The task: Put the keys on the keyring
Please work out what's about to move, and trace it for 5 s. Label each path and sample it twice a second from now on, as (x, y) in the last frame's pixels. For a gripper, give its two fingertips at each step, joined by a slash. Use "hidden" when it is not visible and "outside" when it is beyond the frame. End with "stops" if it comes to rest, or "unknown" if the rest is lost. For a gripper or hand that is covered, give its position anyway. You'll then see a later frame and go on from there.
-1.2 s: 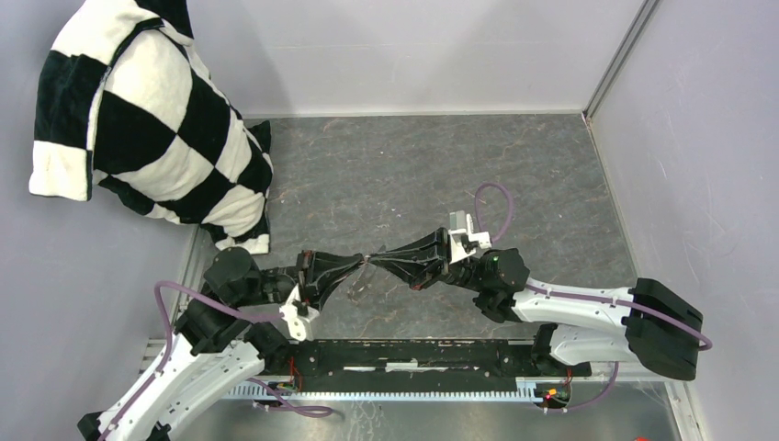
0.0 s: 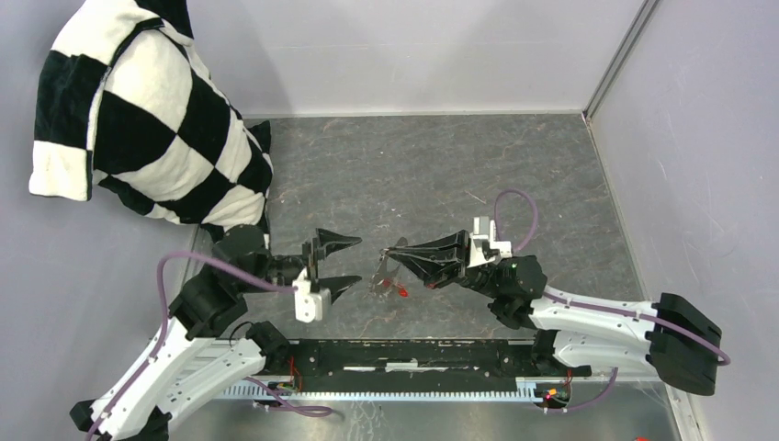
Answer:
grey metal keyring with red tag: (388, 270) (390, 267) (385, 257) (382, 253) (383, 252) (379, 234) (389, 215) stops
robot's left gripper: (363, 242)/(362, 276) (379, 257)/(379, 300) (386, 245)/(394, 280) (384, 246)/(393, 282) (388, 243)/(391, 249) (393, 218)/(393, 224) (410, 208)/(404, 237) (387, 196)/(394, 227) (286, 206)/(314, 214) (276, 213)/(305, 215) (285, 209)/(315, 213)
robot's right gripper: (387, 249)/(387, 249) (388, 242)/(388, 242) (381, 235)/(381, 235) (387, 227)/(387, 227) (387, 228)/(394, 222) (433, 217)/(460, 208) (458, 227)/(491, 222) (473, 217)/(509, 216) (523, 219)/(558, 225) (536, 226)/(571, 232) (527, 216)/(562, 217)

